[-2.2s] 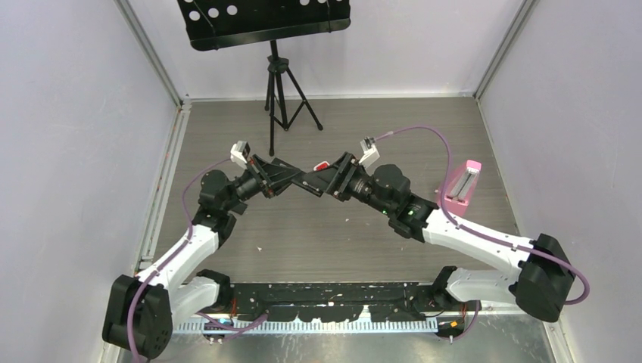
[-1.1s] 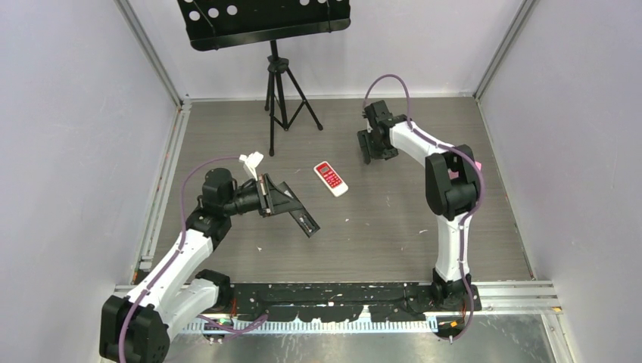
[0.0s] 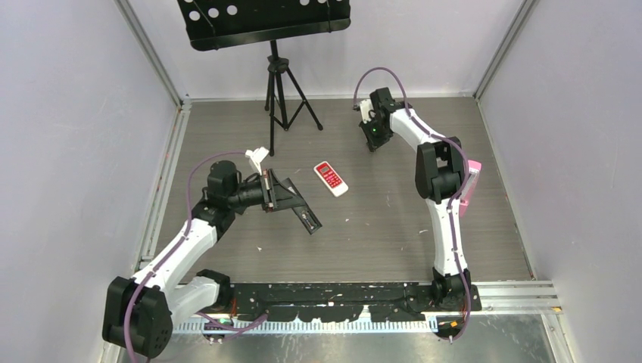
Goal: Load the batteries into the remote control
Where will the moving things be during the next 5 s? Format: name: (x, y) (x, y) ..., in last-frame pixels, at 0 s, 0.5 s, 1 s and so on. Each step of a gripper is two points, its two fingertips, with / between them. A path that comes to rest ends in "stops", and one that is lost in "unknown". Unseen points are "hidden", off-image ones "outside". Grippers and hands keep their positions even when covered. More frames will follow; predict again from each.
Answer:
black remote control: (301, 207) (301, 203) (298, 200) (305, 197) (303, 195) (303, 195) (305, 198) (305, 199) (305, 200) (305, 196) (304, 187)
small black and green battery: hidden hidden (340, 174) (337, 199) (336, 191) (333, 199) (327, 207) (321, 210) (318, 211) (318, 207) (318, 196)
robot's left gripper: (303, 202)/(304, 201) (304, 199)/(305, 198) (298, 196)/(300, 195) (306, 192)/(307, 191) (304, 190)/(305, 189) (304, 189)/(305, 188) (307, 194)/(307, 192) (308, 194)/(309, 192) (309, 194)/(309, 193) (308, 194)/(309, 192) (306, 180)/(306, 178)
robot's right gripper: (373, 150)/(374, 149) (372, 164)/(374, 163) (342, 173)/(343, 172) (337, 196)/(337, 195) (336, 189)/(337, 188) (333, 199)/(334, 198) (328, 208)/(329, 207) (326, 212)/(328, 210) (324, 215)/(328, 211) (320, 213)/(333, 202) (319, 185)/(339, 183)

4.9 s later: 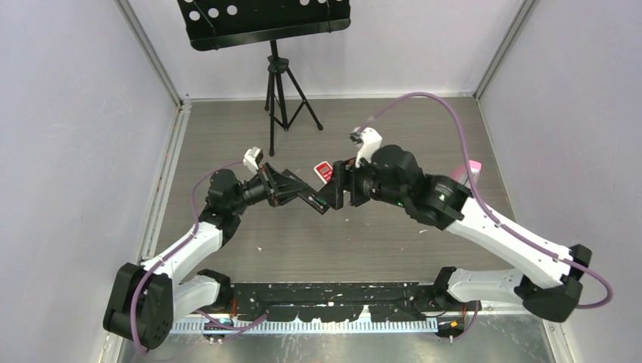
black remote control: (306, 192) (301, 178) (300, 176) (300, 175) (300, 176) (298, 177) (299, 178) (300, 179) (298, 182) (265, 181) (218, 183)
small black and green battery: (319, 202) (315, 186) (314, 182) (313, 181) (312, 182) (312, 185) (313, 187) (314, 190) (312, 194) (281, 192) (236, 192)
robot's left gripper: (308, 187)/(308, 185) (304, 172)/(303, 170) (302, 170)/(301, 167) (302, 169)/(301, 167) (302, 169)/(301, 167) (301, 172)/(300, 169) (302, 170)/(301, 168) (303, 172)/(303, 170) (302, 178)/(302, 176) (272, 169)/(274, 168) (204, 181)/(207, 179)
robot's right gripper: (319, 193)/(340, 185) (313, 173)/(326, 179) (316, 169)/(320, 173) (315, 170)/(318, 173) (312, 172)/(316, 176) (308, 178)/(312, 182) (309, 178)/(312, 181) (307, 179)/(308, 180) (313, 178)/(317, 183) (320, 170)/(336, 174) (261, 191)/(275, 191)

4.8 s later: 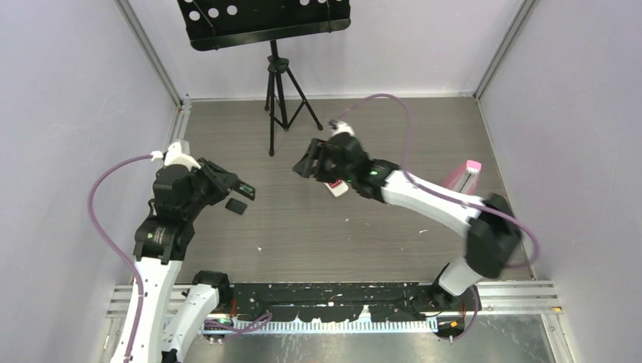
black remote control: (228, 180) (204, 187) (193, 192) (197, 192) (199, 193) (196, 195) (186, 197) (200, 193) (238, 193) (232, 192) (228, 192)
black battery cover: (236, 206) hidden hidden (256, 193) (256, 193) hidden hidden hidden hidden hidden hidden
small black and green battery: (246, 190) (221, 196) (210, 201) (214, 201) (217, 202) (214, 202) (205, 202) (219, 200) (254, 202) (249, 202) (245, 202)
robot's left gripper: (231, 176)/(234, 175) (193, 184)/(196, 181) (191, 186)/(195, 184) (197, 187)/(201, 185) (202, 189)/(205, 187) (197, 190)/(200, 187) (186, 192)/(189, 190) (202, 188)/(206, 186) (248, 188)/(251, 187) (232, 189)/(235, 187) (231, 190)/(234, 188)
robot's right gripper: (295, 170)/(310, 173) (228, 214)/(240, 211) (215, 207)/(226, 205) (249, 203)/(261, 201) (262, 197)/(283, 193) (244, 202)/(262, 194) (245, 192)/(254, 187) (277, 196)/(277, 196) (304, 224)/(308, 222) (299, 221)/(307, 217) (303, 225)/(307, 223)

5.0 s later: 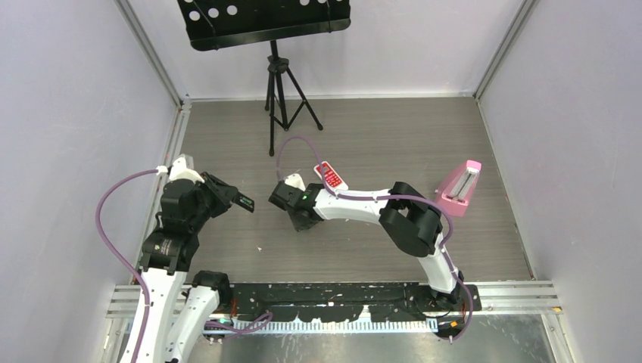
black remote control: (228, 193) (234, 194) (263, 189) (268, 175) stops
black battery cover: hidden hidden (313, 167) (270, 166) (276, 161) (279, 162) (282, 162) (280, 163) (282, 166) stops
small black and green battery: (245, 202) (251, 204) (279, 196) (285, 180) stops
robot's left gripper: (231, 190)/(234, 188) (237, 191)/(240, 189) (264, 184)/(265, 182) (270, 170)/(270, 168) stops
robot's right gripper: (303, 225)/(307, 223) (306, 220)/(306, 220) (310, 164)/(310, 164) (266, 156)/(266, 156) (272, 155)/(272, 155) (276, 158)/(276, 158) (279, 155)/(279, 155) stops

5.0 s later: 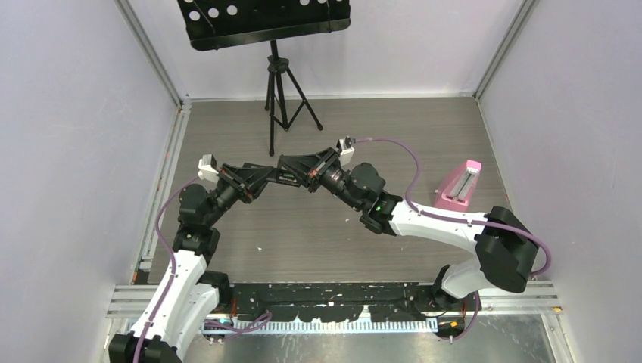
black remote control: (272, 174) (273, 176) (273, 175) (274, 175) (275, 177) (275, 178) (275, 179) (268, 173) (263, 167) (280, 184) (284, 199)
black battery cover: (284, 166) (287, 173) (288, 176) (291, 178) (293, 181) (293, 183) (293, 184) (286, 178) (282, 172) (296, 197) (296, 216)
robot's left gripper: (273, 170)/(272, 167) (274, 171)/(273, 169) (274, 170)/(273, 168) (273, 170)/(272, 167) (273, 172)/(273, 170) (275, 174)/(274, 171) (275, 175)/(275, 173) (271, 168)/(271, 166) (267, 162)/(266, 160) (283, 179)/(283, 178) (289, 194)/(289, 194)
robot's right gripper: (280, 160)/(280, 160) (290, 165)/(290, 166) (296, 170)/(296, 172) (303, 174)/(303, 178) (308, 172)/(309, 182) (300, 183)/(305, 194) (295, 183)/(297, 187) (287, 178)/(288, 181) (282, 171)/(283, 174) (297, 190)/(307, 194) (292, 217)/(301, 210)

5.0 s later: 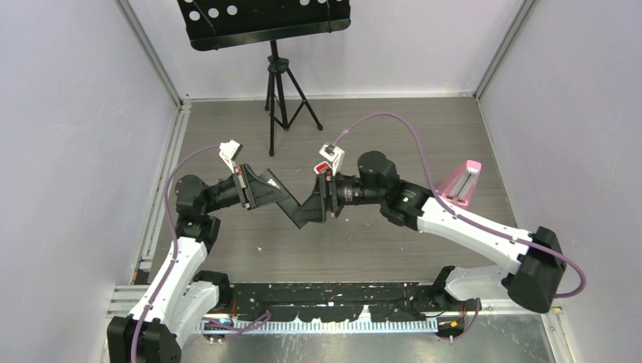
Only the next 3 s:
black remote control: (284, 199) (283, 204) (312, 203) (326, 202) stops
robot's left gripper: (289, 193)/(289, 193) (288, 200)/(287, 200) (260, 195)/(278, 190) (235, 211)/(260, 202) (234, 213)/(260, 204) (229, 215)/(255, 205) (208, 216)/(237, 208)
robot's right gripper: (294, 216)/(302, 209) (288, 220)/(288, 219) (308, 205)/(311, 204) (332, 208)/(335, 207) (330, 210)/(334, 207) (320, 217)/(334, 208) (396, 176)/(427, 178)

